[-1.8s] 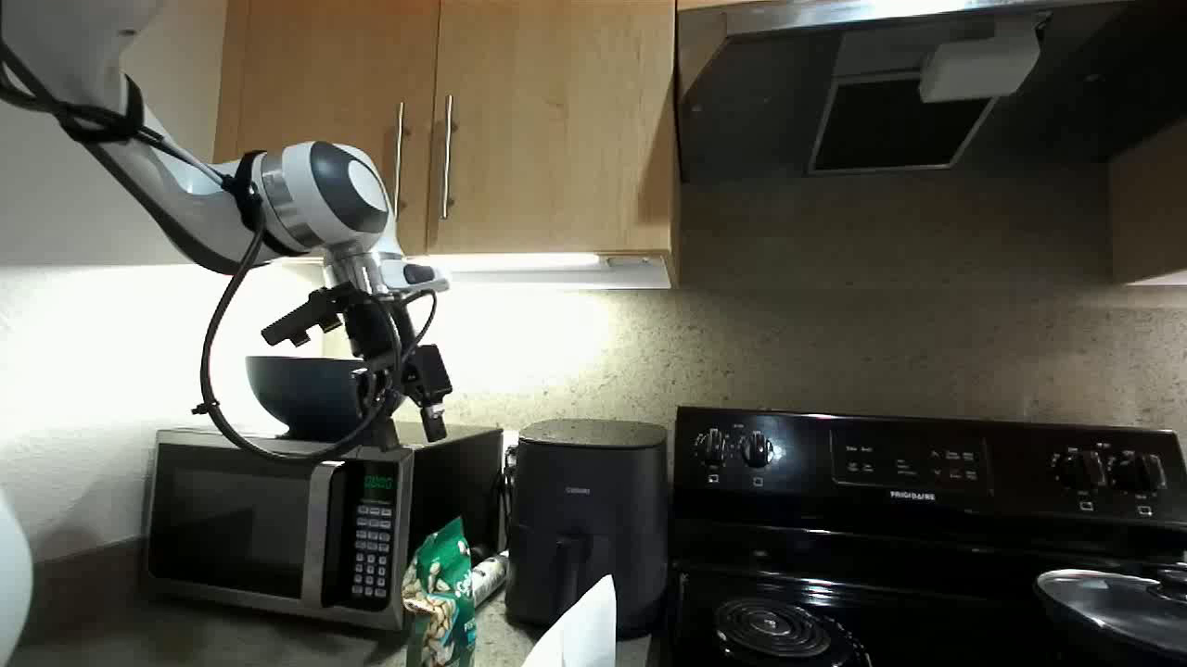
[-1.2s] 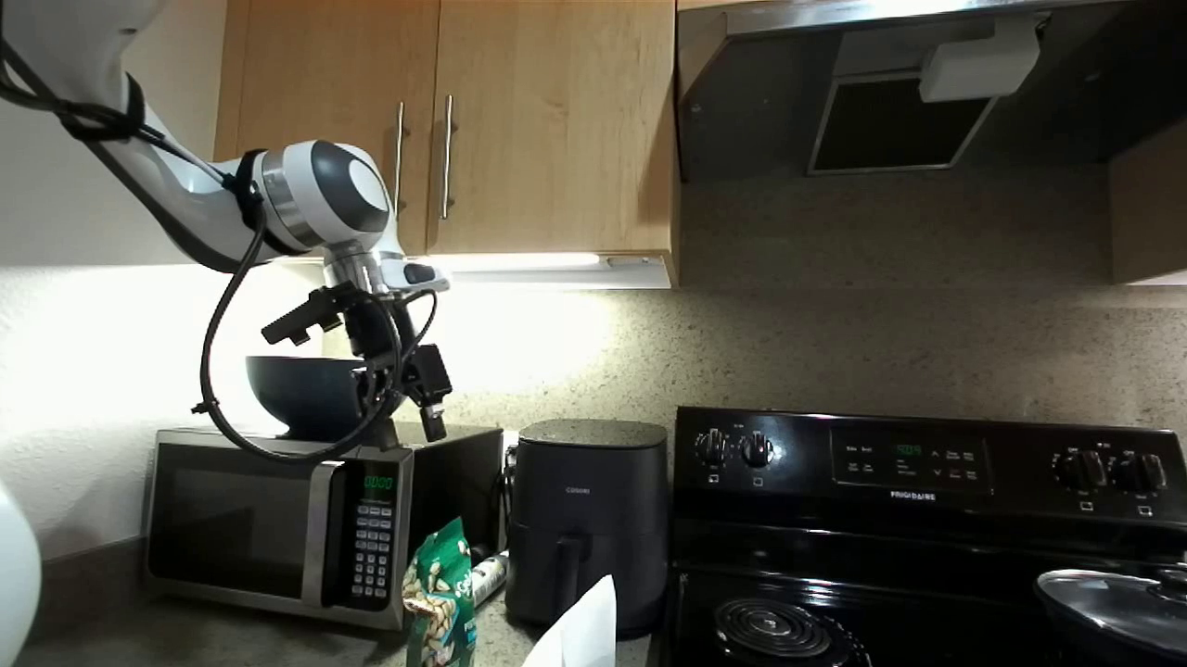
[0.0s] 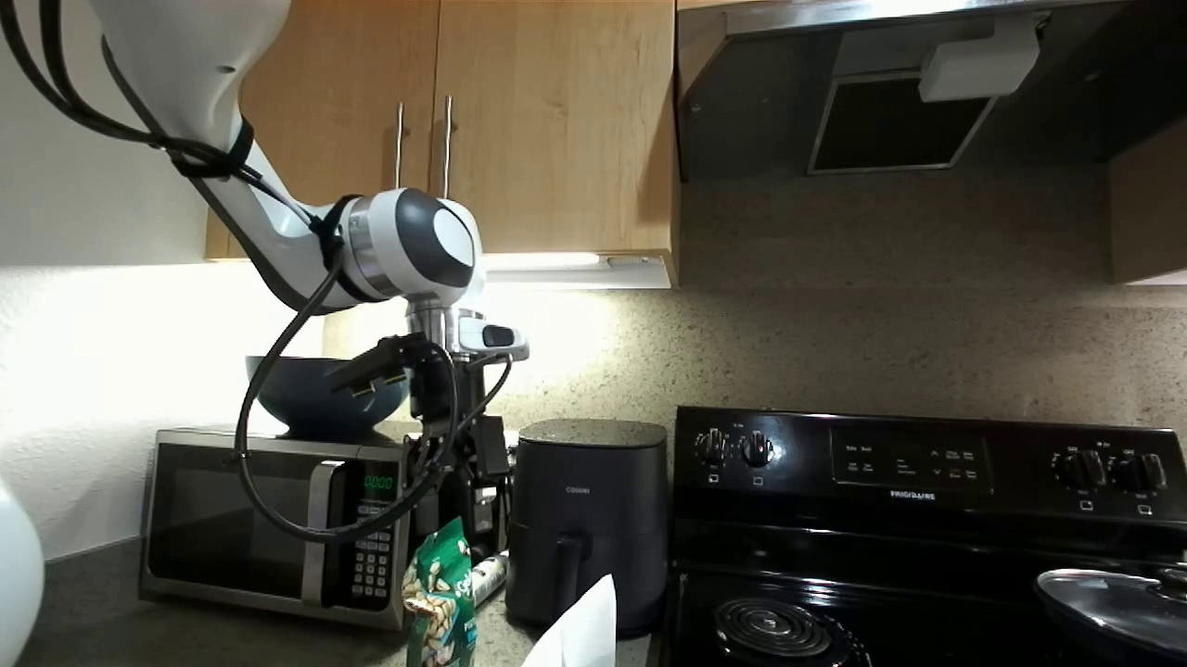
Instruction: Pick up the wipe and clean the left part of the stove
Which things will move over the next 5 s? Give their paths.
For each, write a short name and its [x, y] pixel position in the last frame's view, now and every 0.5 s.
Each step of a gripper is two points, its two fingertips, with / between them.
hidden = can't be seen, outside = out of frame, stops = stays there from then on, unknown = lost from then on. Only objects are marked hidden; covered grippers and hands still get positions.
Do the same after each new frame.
white wipe: [577, 643] [577, 643] [577, 643] [577, 643] [577, 646] [597, 653] [614, 639] [648, 615] [663, 614] [664, 624] [666, 634]
gripper: [481, 531]/[432, 533] [520, 596]/[467, 589] [548, 623]/[494, 613] [563, 626]/[510, 615] [608, 627]/[560, 621] [619, 664]/[597, 661] [628, 641]/[625, 641] [654, 598]/[651, 597] [662, 597]/[660, 596] [681, 623]/[679, 622] [676, 634]/[674, 632]

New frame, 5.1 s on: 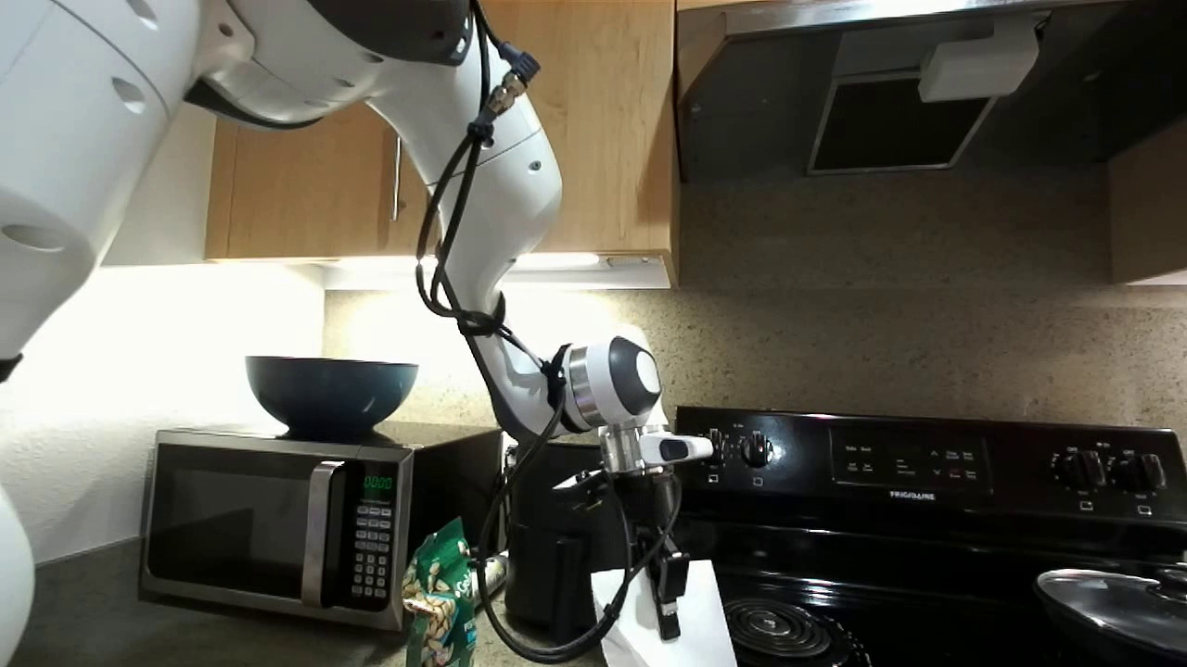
white wipe: [666, 636] [661, 657] [710, 656] [773, 649] [780, 644] [758, 640] [733, 647] [777, 652] [820, 638] [820, 609] [807, 609]
gripper: [673, 635]/[671, 634] outside/[669, 665] [717, 663]/[713, 661] outside [774, 599]/[773, 596] [757, 619]/[756, 616] outside/[713, 664] outside [830, 651]/[831, 647] [834, 547]/[834, 543] [810, 614]/[812, 611]

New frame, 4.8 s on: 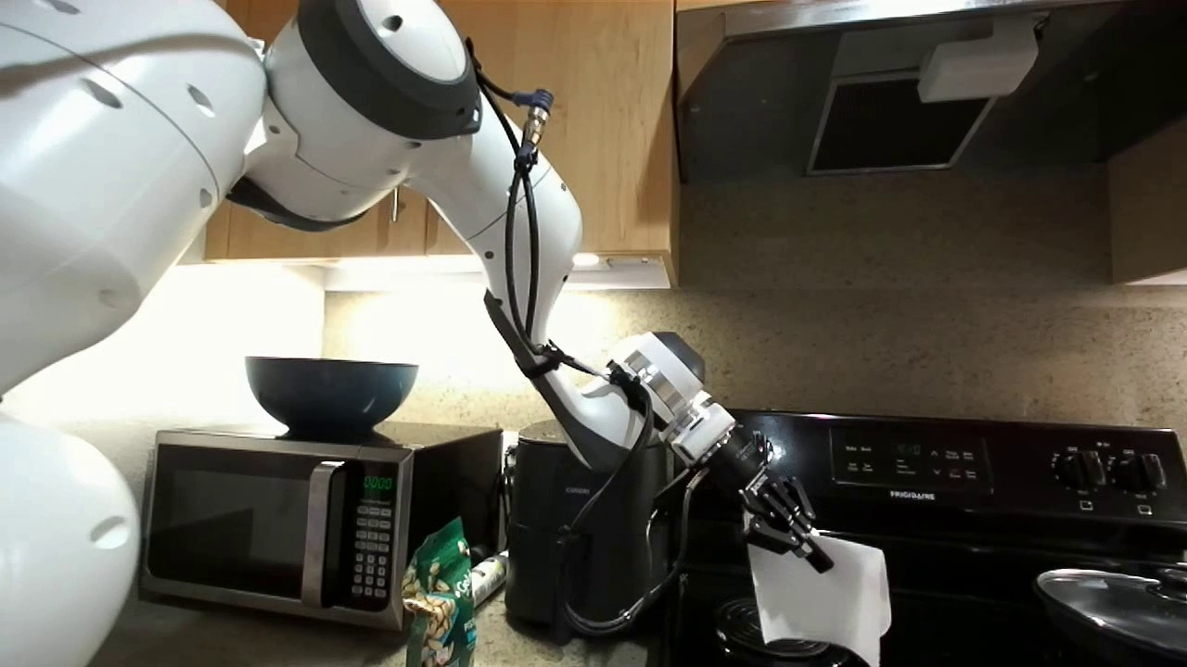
white wipe: [820, 591] [787, 636] [798, 662] [849, 657] [847, 649] [840, 647] [856, 636] [867, 624] [844, 610] [808, 591] [831, 612]
gripper: [828, 565]/[830, 561] outside outside [868, 652]/[869, 648] [850, 665]/[852, 663] outside outside/[880, 665] [857, 641]/[857, 638] [846, 628]/[845, 625] [806, 606]/[804, 603] [807, 606]/[805, 603]

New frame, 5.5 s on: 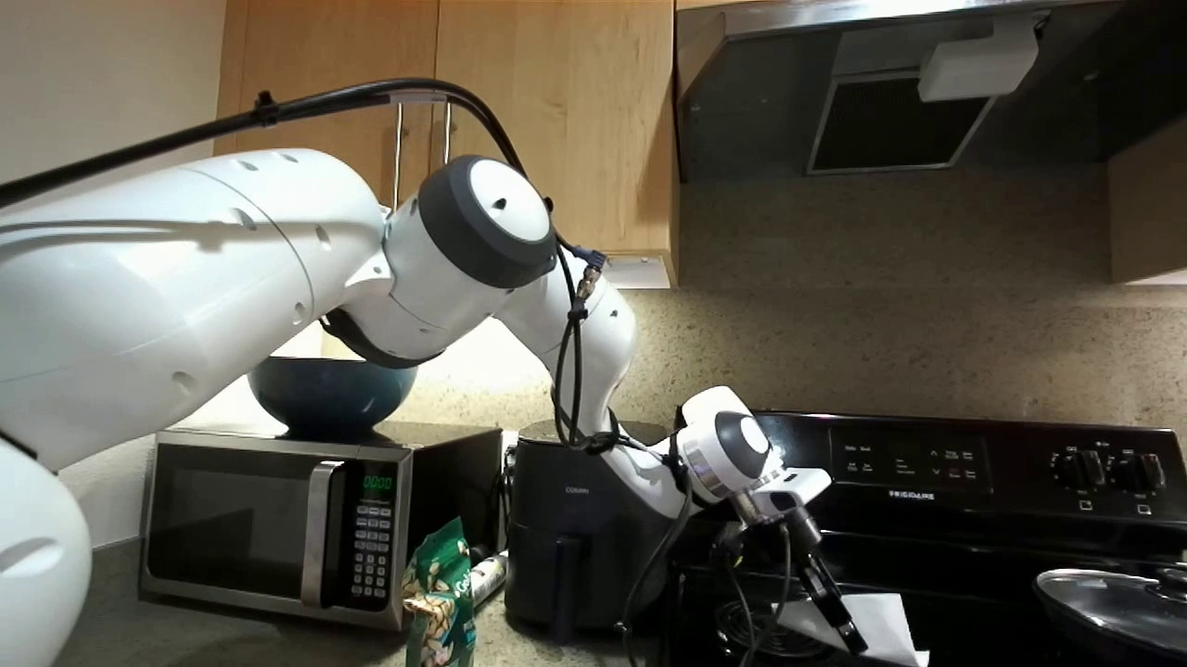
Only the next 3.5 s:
white wipe: [855, 636] [787, 637] [707, 615] [692, 635] [677, 655] [683, 648] [703, 624] [722, 599]
gripper: [861, 648]/[859, 645] [790, 656]/[790, 654] [707, 639]/[707, 638] [689, 662]/[690, 661] outside outside [738, 654]/[739, 653] [764, 603]/[762, 600]

